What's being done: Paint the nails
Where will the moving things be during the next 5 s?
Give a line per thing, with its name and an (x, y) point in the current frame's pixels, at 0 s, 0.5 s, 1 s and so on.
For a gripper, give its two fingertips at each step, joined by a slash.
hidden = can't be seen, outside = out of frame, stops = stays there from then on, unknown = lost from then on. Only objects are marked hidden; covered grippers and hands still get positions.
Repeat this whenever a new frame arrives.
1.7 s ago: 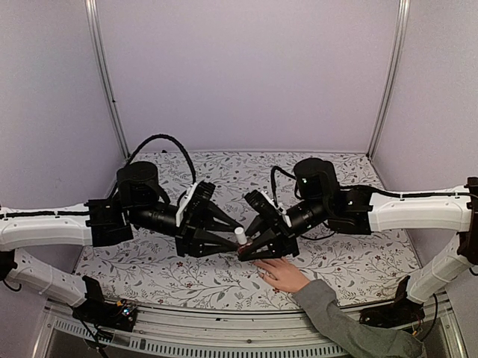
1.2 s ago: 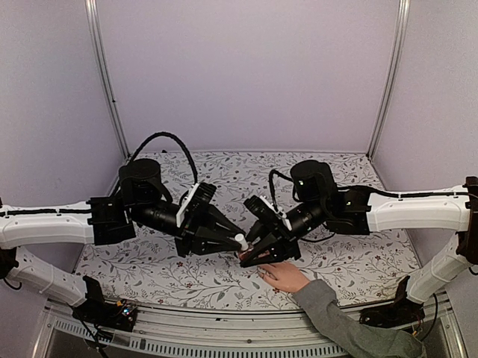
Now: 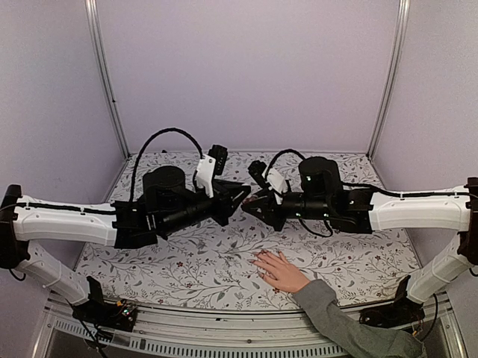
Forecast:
pink nail polish bottle: (249, 202) (246, 210) (242, 218) (245, 245) (246, 256) (247, 255) (245, 221) (246, 195) (247, 187) (246, 185) (250, 191)
white nail polish brush cap: (246, 191) (242, 199) (238, 206) (240, 234) (240, 245) (242, 243) (241, 210) (241, 184) (242, 176) (241, 173) (247, 179)
robot's left gripper: (245, 187)/(249, 189) (234, 182)/(246, 186) (206, 168)/(224, 187) (233, 220)/(231, 248) (242, 238)/(237, 256) (243, 243)/(241, 248) (240, 203)/(242, 208) (240, 179)/(244, 180) (239, 175)/(244, 175) (222, 179)/(239, 180) (206, 175)/(228, 190)
robot's right gripper: (243, 207)/(246, 202) (241, 202)/(245, 197) (236, 225)/(237, 219) (241, 254)/(238, 248) (243, 267)/(239, 261) (242, 266)/(238, 260) (237, 224)/(238, 218) (238, 195)/(242, 189) (240, 187)/(245, 182) (239, 184)/(243, 179) (243, 193)/(246, 188)

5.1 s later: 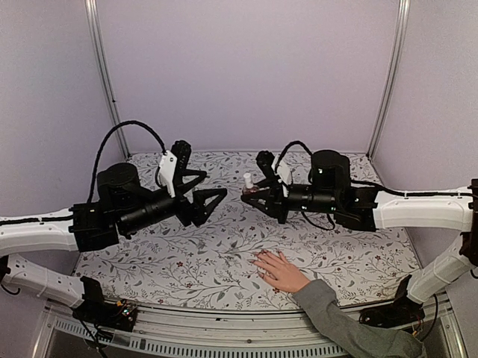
pink nail polish bottle: (250, 192) (252, 216) (253, 240) (253, 249) (252, 251) (248, 242) (247, 224) (245, 206) (244, 191) (247, 206) (253, 234)
white nail polish brush cap: (248, 181) (249, 203) (251, 226) (250, 236) (248, 237) (247, 228) (243, 211) (240, 194) (238, 180) (242, 195) (245, 225)
robot's left gripper: (206, 175)/(226, 192) (228, 208)/(225, 241) (249, 225)/(243, 245) (252, 231)/(246, 247) (250, 238)/(248, 243) (248, 220)/(247, 226) (241, 186)/(243, 190) (238, 182)/(242, 184) (226, 175)/(239, 180) (195, 167)/(215, 176) (213, 209)/(229, 231)
robot's right gripper: (243, 198)/(245, 192) (249, 237)/(247, 230) (247, 255)/(243, 248) (249, 259)/(244, 252) (247, 263)/(242, 257) (240, 246)/(237, 239) (236, 204)/(238, 198) (234, 198)/(238, 192) (235, 194)/(239, 189) (241, 207)/(244, 201) (246, 240)/(248, 234)

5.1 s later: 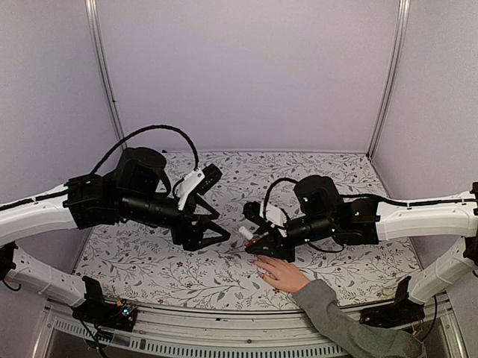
pink nail polish bottle: (255, 242) (252, 247) (250, 249) (250, 250) (250, 252) (250, 252) (250, 250) (249, 249) (249, 249) (249, 248) (254, 248)
white nail polish brush cap: (246, 233) (243, 239) (242, 241) (242, 241) (242, 244) (242, 244) (238, 240) (236, 238) (234, 238) (232, 238) (223, 236)
robot's left gripper: (219, 217)/(229, 237) (229, 230)/(235, 244) (235, 231)/(239, 242) (238, 236)/(241, 244) (241, 240)/(242, 245) (242, 243)/(243, 247) (238, 240)/(240, 243) (235, 235)/(236, 239) (233, 236)/(234, 239) (231, 235)/(232, 238) (225, 232)/(227, 236)
robot's right gripper: (248, 249)/(248, 243) (246, 260)/(246, 254) (245, 259)/(245, 252) (243, 258)/(243, 251) (244, 260)/(244, 253) (244, 261)/(244, 254) (244, 259)/(244, 252) stops

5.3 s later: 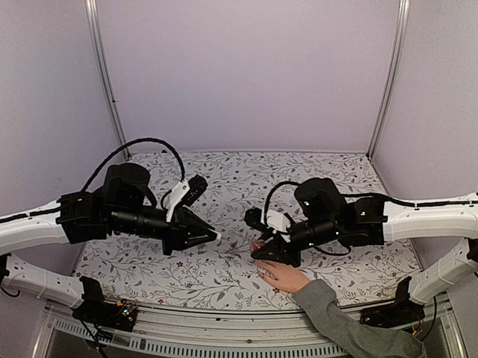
pink nail polish bottle: (258, 248) (272, 229) (281, 216) (282, 216) stops
white nail polish brush cap: (215, 235) (224, 250) (234, 264) (245, 277) (250, 272) (247, 274) (247, 281) (248, 280) (247, 276) stops
robot's left gripper: (214, 232)/(215, 236) (217, 247)/(219, 251) (235, 266)/(237, 270) (247, 274)/(248, 278) (254, 271)/(255, 276) (244, 269)/(246, 272) (247, 279)/(250, 282) (251, 281)/(253, 284) (247, 272)/(249, 275) stops
robot's right gripper: (253, 254)/(254, 248) (269, 231)/(271, 225) (274, 222)/(275, 217) (274, 223)/(276, 217) (275, 222)/(277, 217) stops

